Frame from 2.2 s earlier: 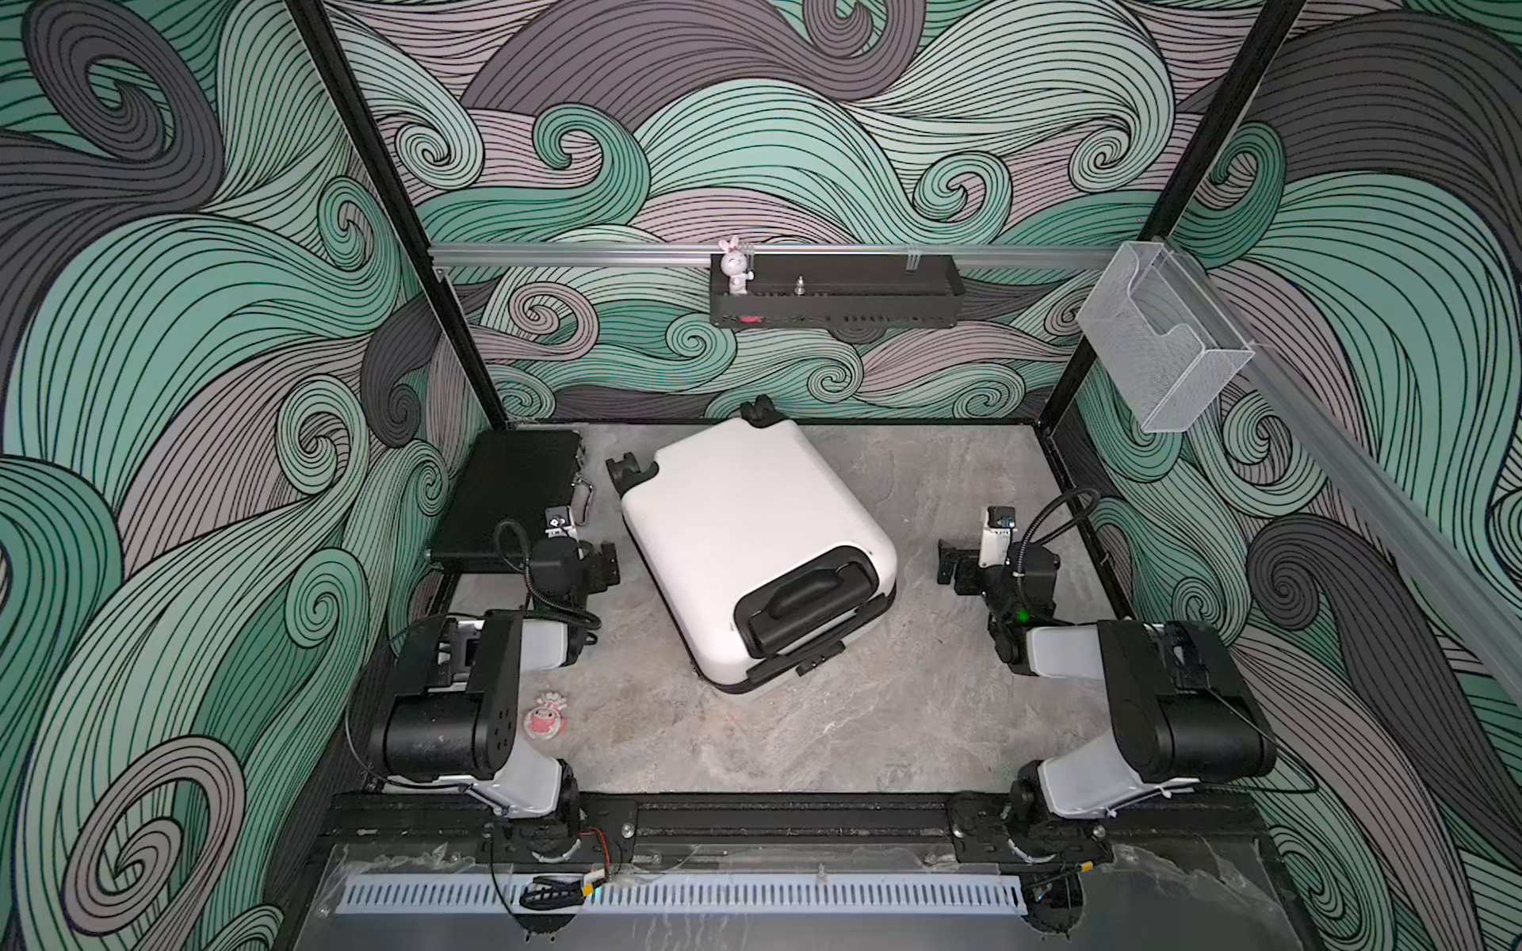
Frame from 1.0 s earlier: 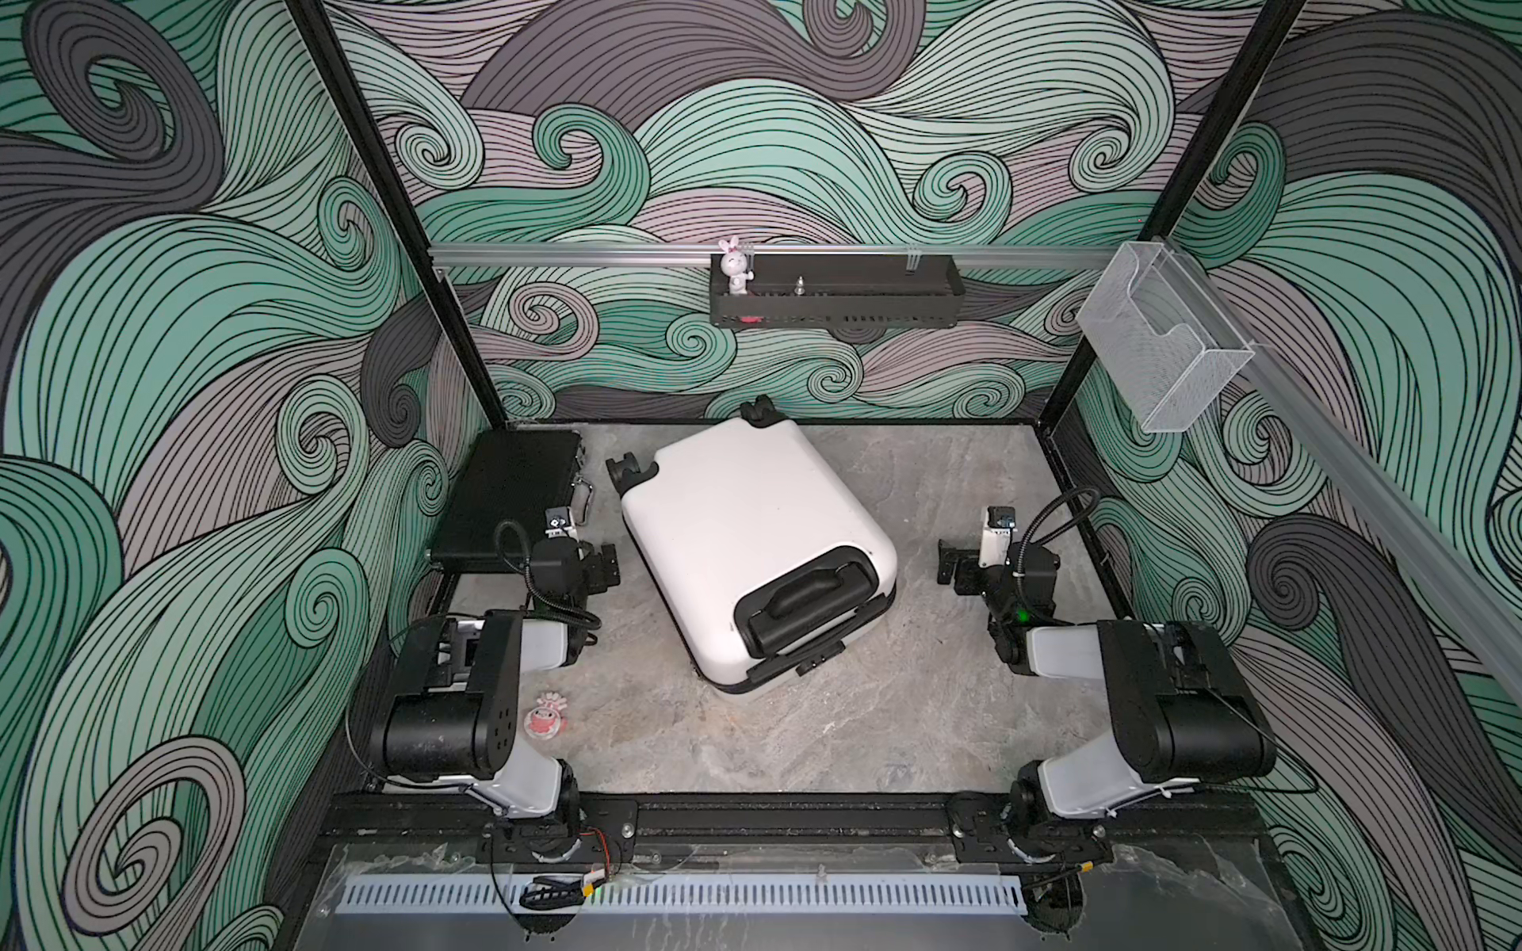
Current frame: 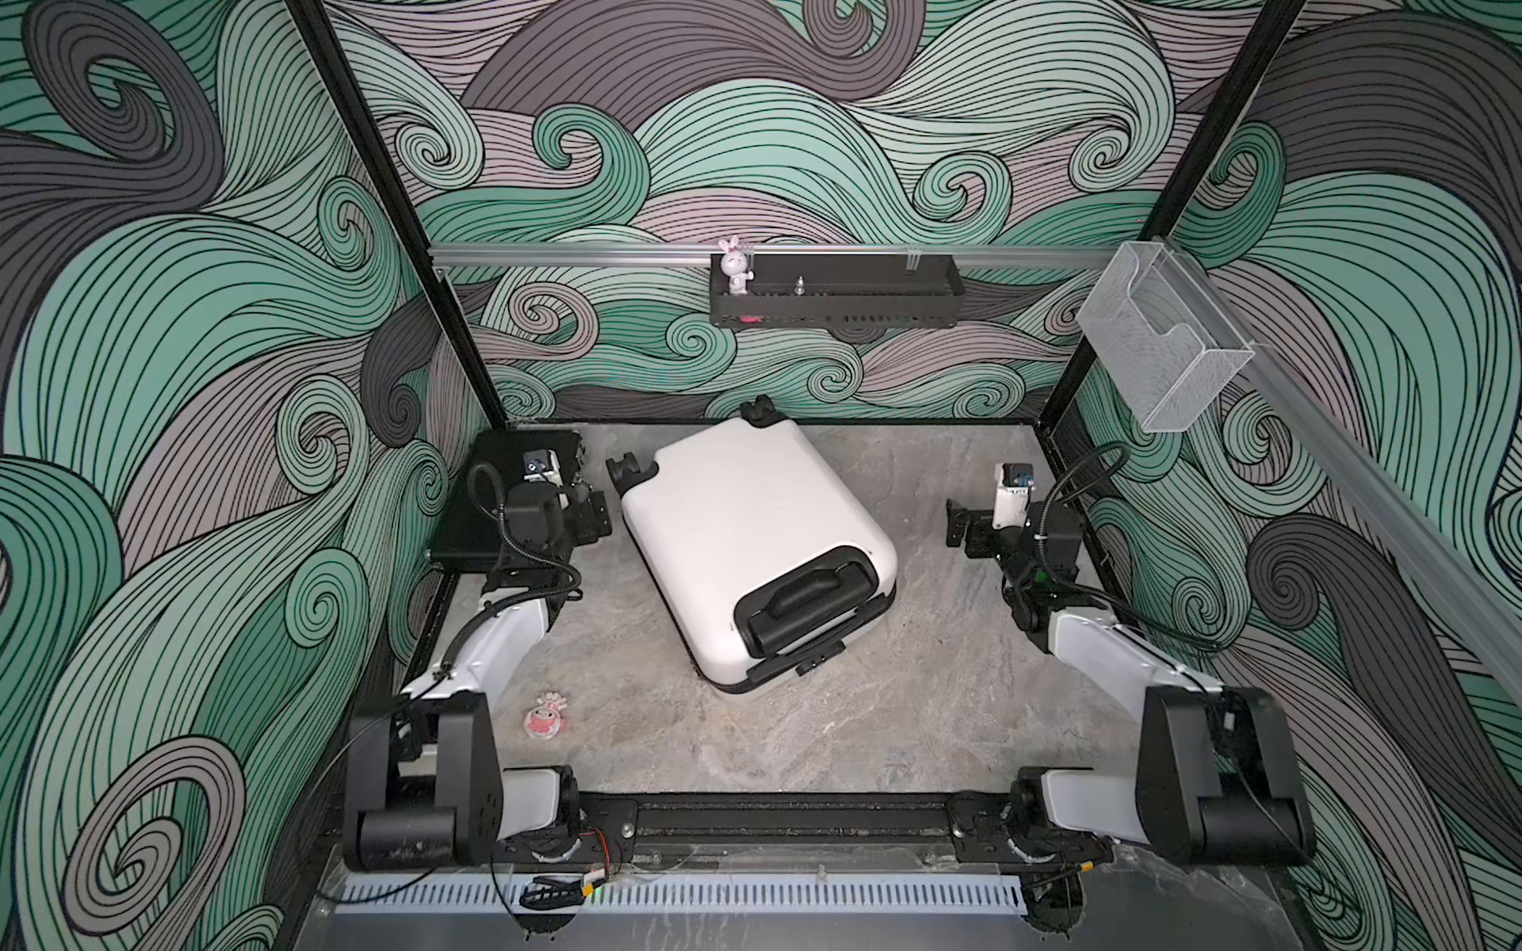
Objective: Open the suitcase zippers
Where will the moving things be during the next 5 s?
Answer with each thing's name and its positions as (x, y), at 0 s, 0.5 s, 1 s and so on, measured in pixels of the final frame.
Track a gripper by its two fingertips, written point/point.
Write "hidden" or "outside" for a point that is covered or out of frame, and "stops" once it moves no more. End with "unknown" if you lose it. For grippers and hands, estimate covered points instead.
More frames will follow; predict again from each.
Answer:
white hard-shell suitcase: (756, 549) (756, 549) (756, 549) (756, 549) (756, 549) (756, 549) (764, 548) (826, 543) (871, 544) stops
robot's left gripper: (539, 506)/(597, 495) (598, 531)/(641, 516) (622, 562)/(659, 544) (621, 582)/(659, 564) (620, 591)/(658, 572) (619, 591)/(657, 573) (627, 597)/(659, 582) (663, 590)/(691, 596) (688, 599)/(712, 612) (678, 606)/(705, 619) (682, 611)/(708, 624)
robot's right gripper: (949, 503)/(1007, 502) (882, 499)/(931, 473) (866, 678)/(853, 611) (840, 676)/(816, 624) (815, 660)/(791, 614) (802, 647)/(787, 621) (793, 642)/(785, 625) (832, 621)/(829, 604) (851, 641)/(848, 623) (871, 652)/(866, 618) (880, 656)/(876, 630)

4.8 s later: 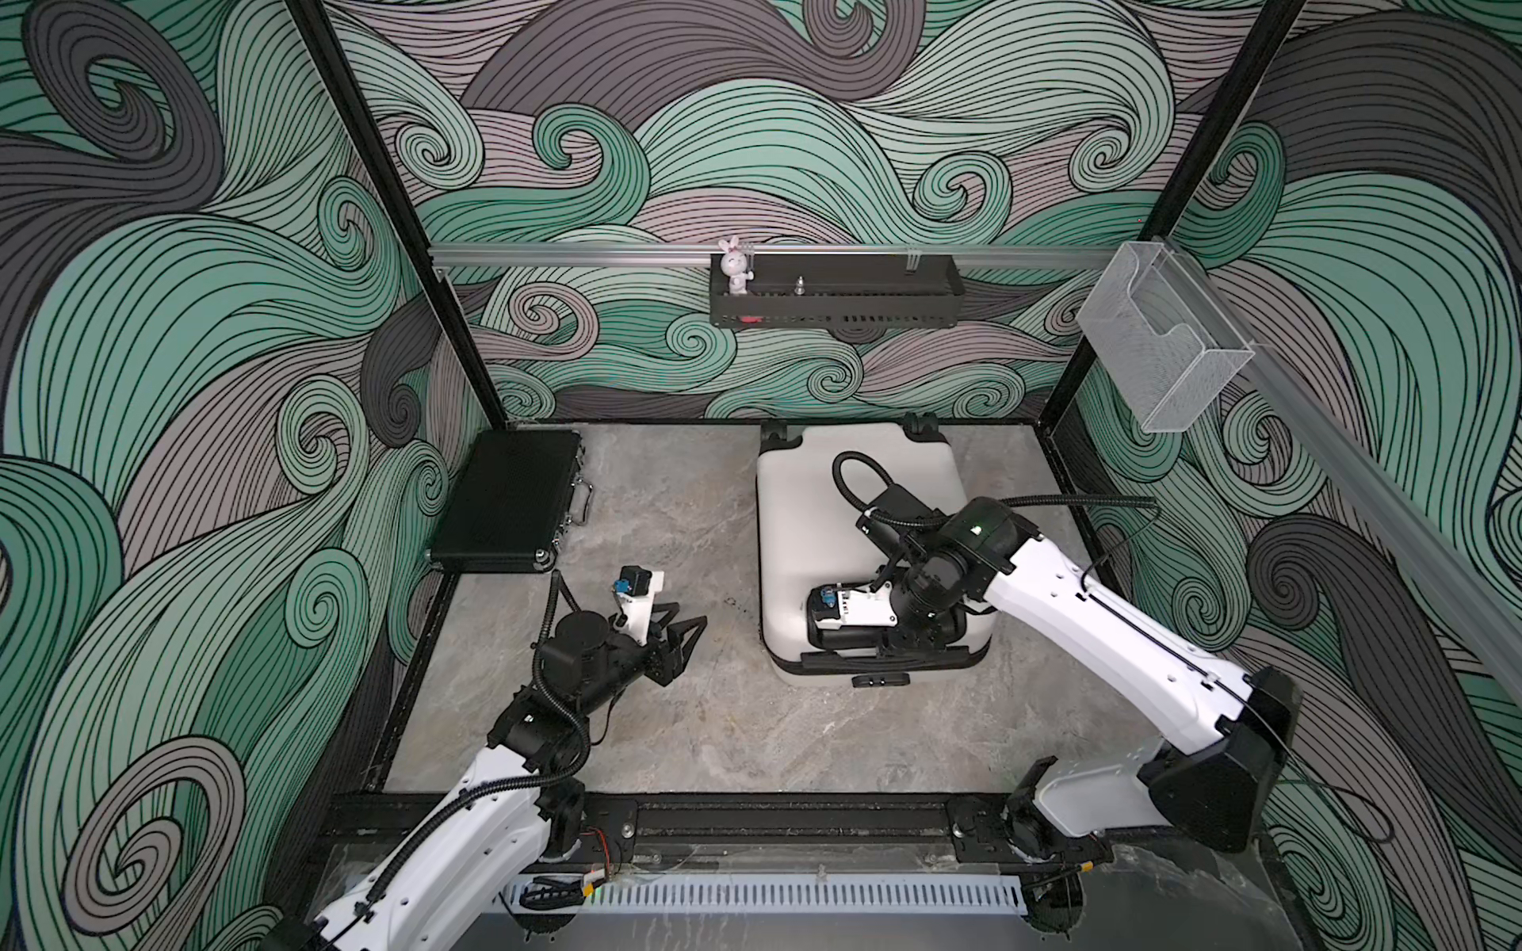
white hard-shell suitcase: (873, 549) (881, 555) (889, 561) (889, 561) (889, 561) (889, 561) (884, 561) (863, 558) (838, 555) (818, 549) (813, 542)
robot's left gripper: (680, 608)/(706, 621) (712, 622)/(725, 634) (754, 670)/(760, 689) (770, 678)/(776, 696) (777, 666)/(783, 684) (786, 666)/(790, 676) (785, 678)/(786, 679) (764, 678)/(765, 680) (756, 668)/(757, 669) (760, 663)/(761, 665) (788, 685)/(789, 687)
robot's right gripper: (884, 657)/(879, 624) (879, 649)/(876, 636) (905, 662)/(899, 645) (904, 662)/(898, 645) (903, 662)/(898, 645) (903, 662)/(897, 645) (895, 660)/(891, 642) (854, 645)/(853, 628) (801, 631)/(805, 616) (757, 615)/(765, 603) (742, 597)/(750, 586)

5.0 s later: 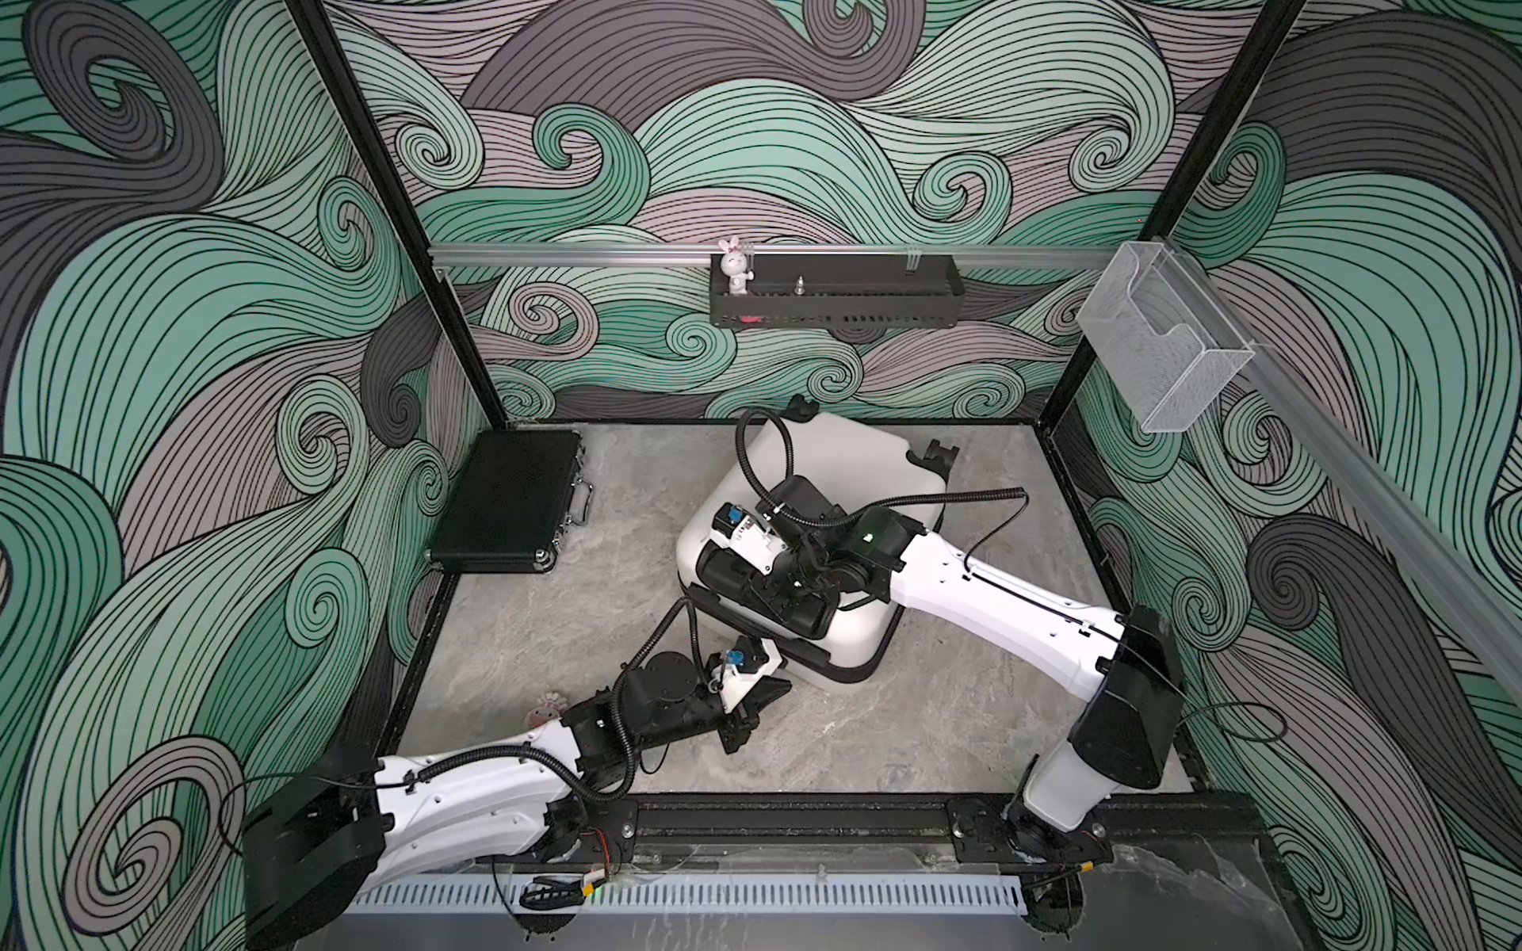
robot's left gripper: (788, 685)/(789, 687) (735, 659)/(750, 675) (747, 669)/(761, 685) (762, 659)/(775, 676) (771, 650)/(783, 665) (775, 651)/(785, 663) (782, 656)/(784, 658) (793, 666)/(794, 668) (815, 680)/(817, 682) (795, 658)/(806, 680) (732, 625)/(758, 663)
robot's right gripper: (742, 597)/(750, 586) (742, 598)/(751, 586) (743, 597)/(751, 586) (743, 598)/(752, 586) (743, 598)/(752, 586) (745, 599)/(754, 587) (748, 600)/(757, 587) (752, 604)/(760, 591) (752, 603)/(760, 591) (768, 615)/(773, 601) (765, 637)/(764, 602)

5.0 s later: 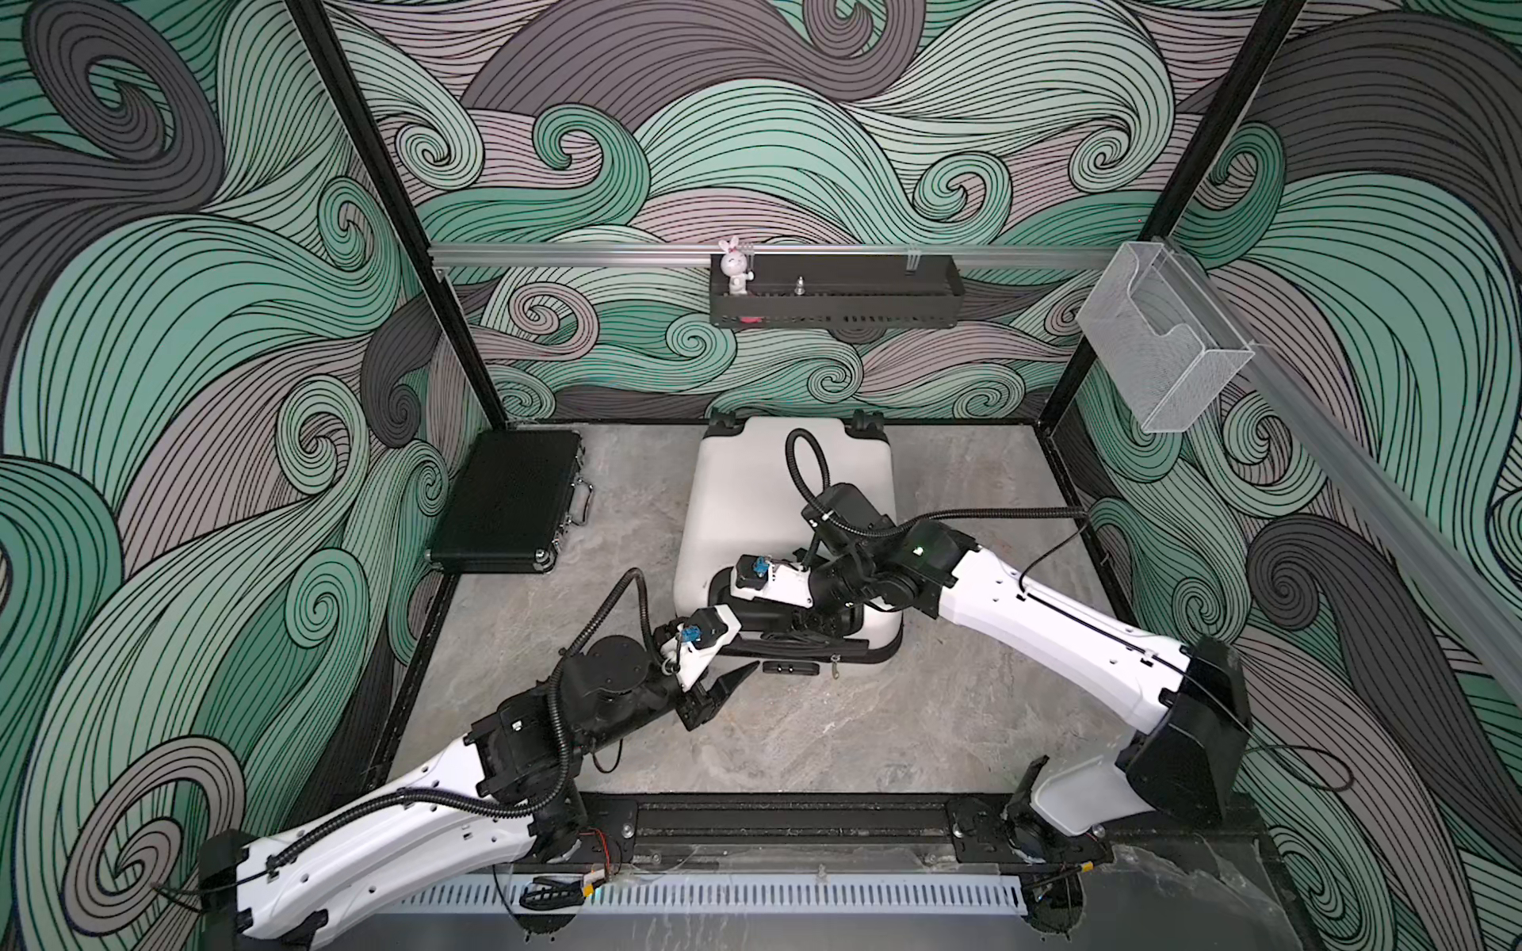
white hard-shell suitcase: (792, 542) (794, 542) (794, 542) (793, 542) (792, 542) (782, 542) (760, 539) stops
robot's left gripper: (732, 625)/(758, 663) (754, 606)/(768, 653) (795, 596)/(797, 633) (794, 611)/(795, 640) (792, 610)/(793, 627) (787, 600)/(790, 617) (780, 583)/(786, 598) stops
robot's right gripper: (765, 637)/(764, 602) (833, 646)/(843, 599) (900, 661)/(925, 620) (897, 663)/(923, 622) (895, 663)/(921, 622) (886, 668)/(909, 633) (870, 657)/(890, 633) (838, 639)/(858, 620) (831, 630)/(842, 621) (843, 623)/(845, 622) (841, 632)/(859, 618)

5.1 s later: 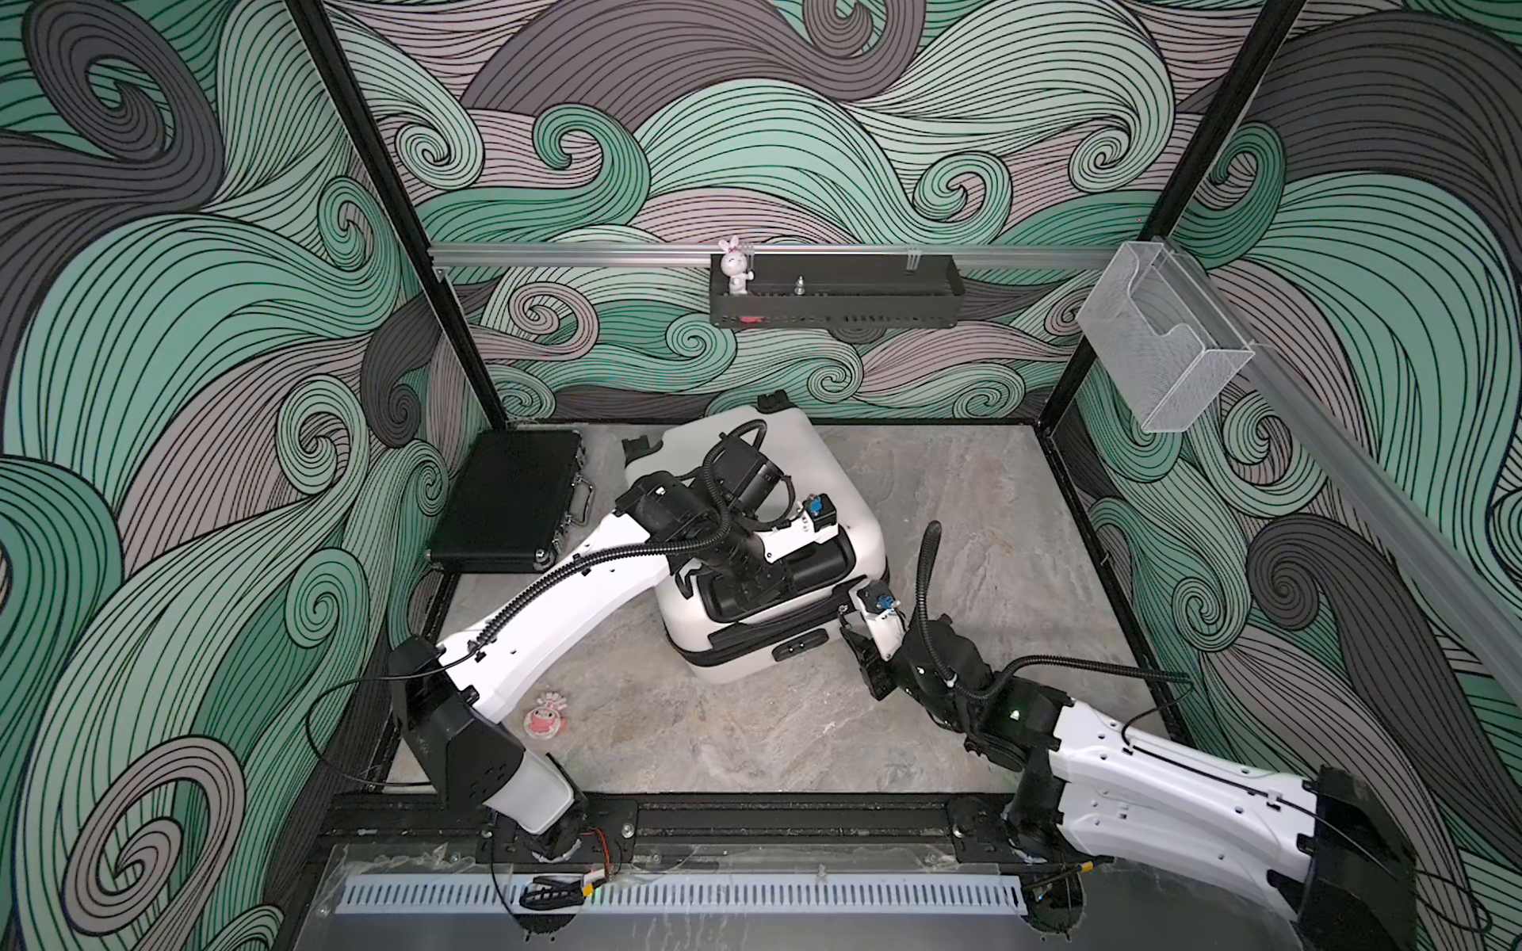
white hard-shell suitcase: (759, 537) (759, 537) (759, 538) (760, 539) (759, 538) (761, 540) (758, 540) (747, 544) (747, 552) (758, 575) (766, 593)
robot's left gripper: (784, 576)/(791, 591) (784, 576)/(791, 591) (786, 574)/(793, 589) (786, 575)/(794, 590) (786, 573)/(794, 588) (788, 570)/(796, 585) (786, 573)/(794, 587) (776, 578)/(783, 593) (761, 598)/(767, 614) (764, 645)/(764, 664) (753, 696)/(749, 716)
robot's right gripper: (842, 631)/(861, 617) (831, 631)/(843, 621) (848, 625)/(851, 623) (841, 630)/(856, 619) (848, 619)/(856, 615) (854, 614)/(861, 609) (862, 612)/(863, 611) (870, 599)/(871, 599) (879, 600)/(879, 599) (877, 589)/(878, 588) (884, 536)/(885, 536)

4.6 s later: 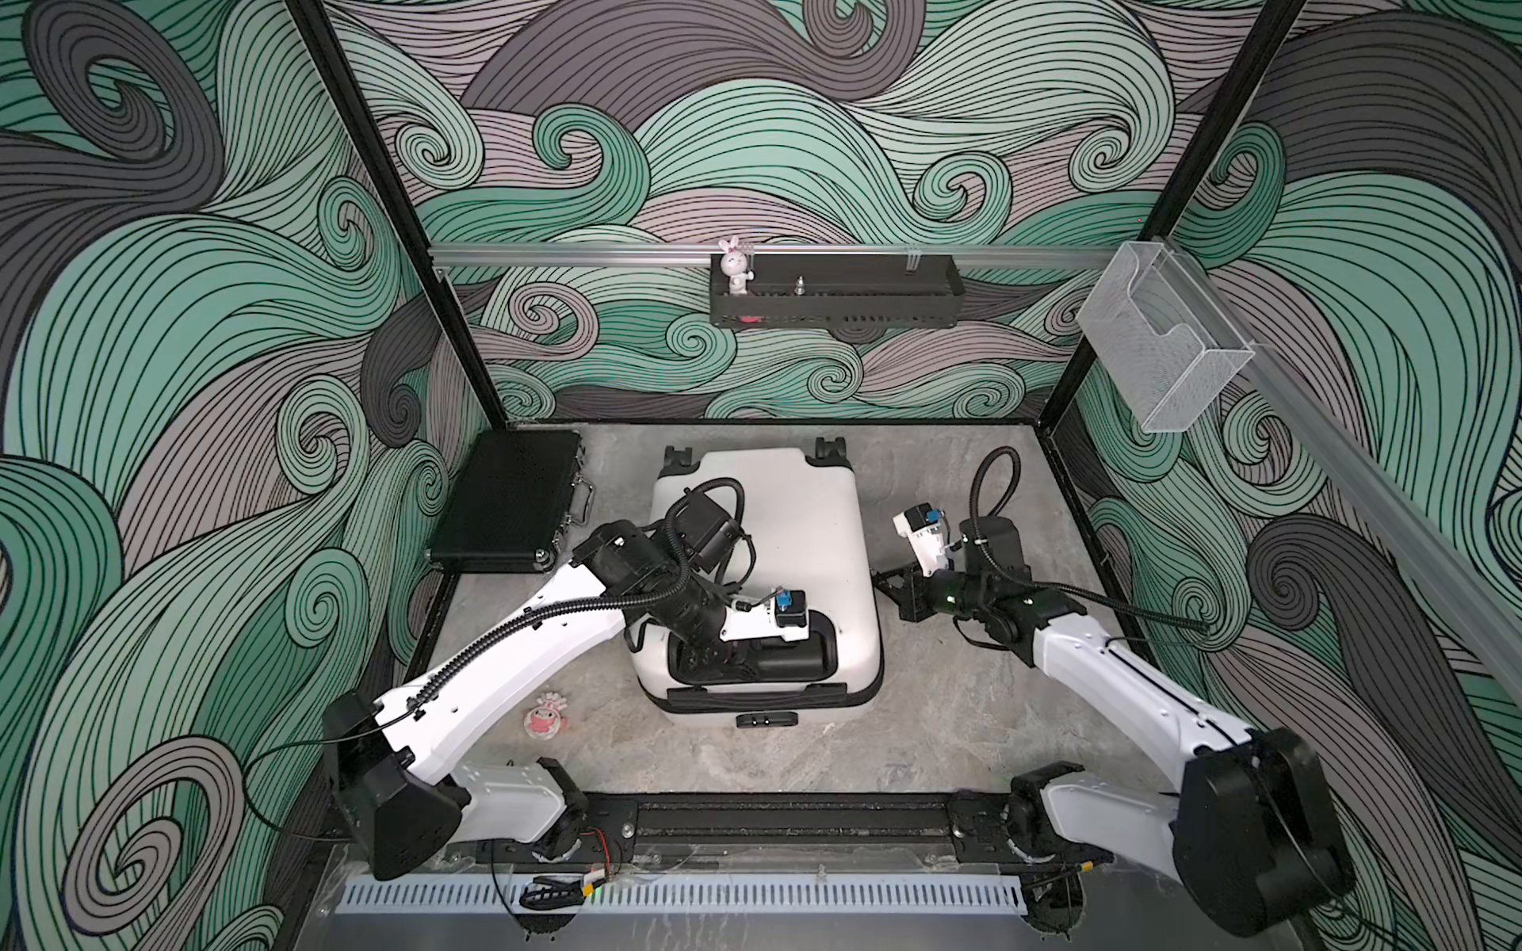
robot's left gripper: (762, 662)/(760, 681) (752, 693)/(747, 720) (726, 633)/(751, 680) (627, 637)/(681, 640) (660, 673)/(702, 644) (635, 645)/(665, 622) (617, 600)/(655, 580) (631, 628)/(657, 608) (623, 615)/(641, 604) (620, 610)/(639, 600) (611, 578)/(630, 572)
robot's right gripper: (876, 579)/(876, 579) (885, 536)/(885, 536) (901, 542)/(902, 542) (906, 552)/(907, 552) (906, 557)/(906, 557) (901, 581)/(902, 581) (885, 601)/(885, 601) (885, 604)/(886, 603) (891, 595)/(892, 595) (881, 565)/(882, 565) (874, 601)/(875, 601)

